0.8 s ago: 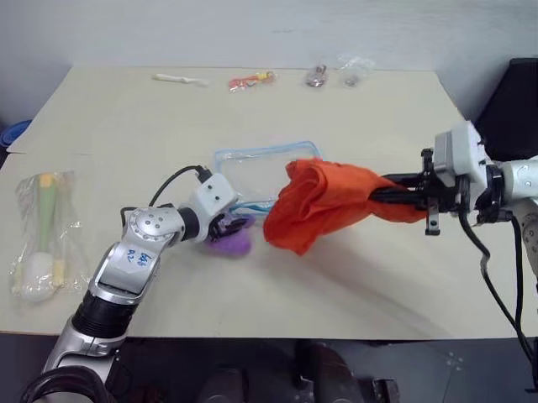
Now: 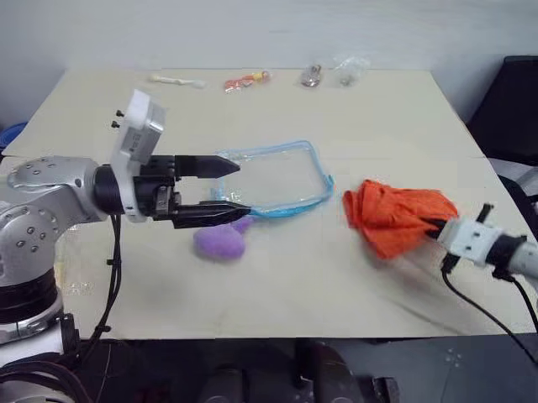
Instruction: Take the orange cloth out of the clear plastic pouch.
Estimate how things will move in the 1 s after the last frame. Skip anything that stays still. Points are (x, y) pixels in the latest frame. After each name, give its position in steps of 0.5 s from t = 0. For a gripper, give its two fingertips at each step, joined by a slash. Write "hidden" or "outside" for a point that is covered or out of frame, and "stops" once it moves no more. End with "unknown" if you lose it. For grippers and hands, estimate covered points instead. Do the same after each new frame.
orange cloth: (398, 217) (424, 226) (427, 233)
left gripper: (251, 210)/(240, 168) (248, 240)/(245, 194) (204, 268)/(205, 222)
right gripper: (418, 227)/(419, 218) (439, 247)/(439, 238) (457, 281)/(475, 241)

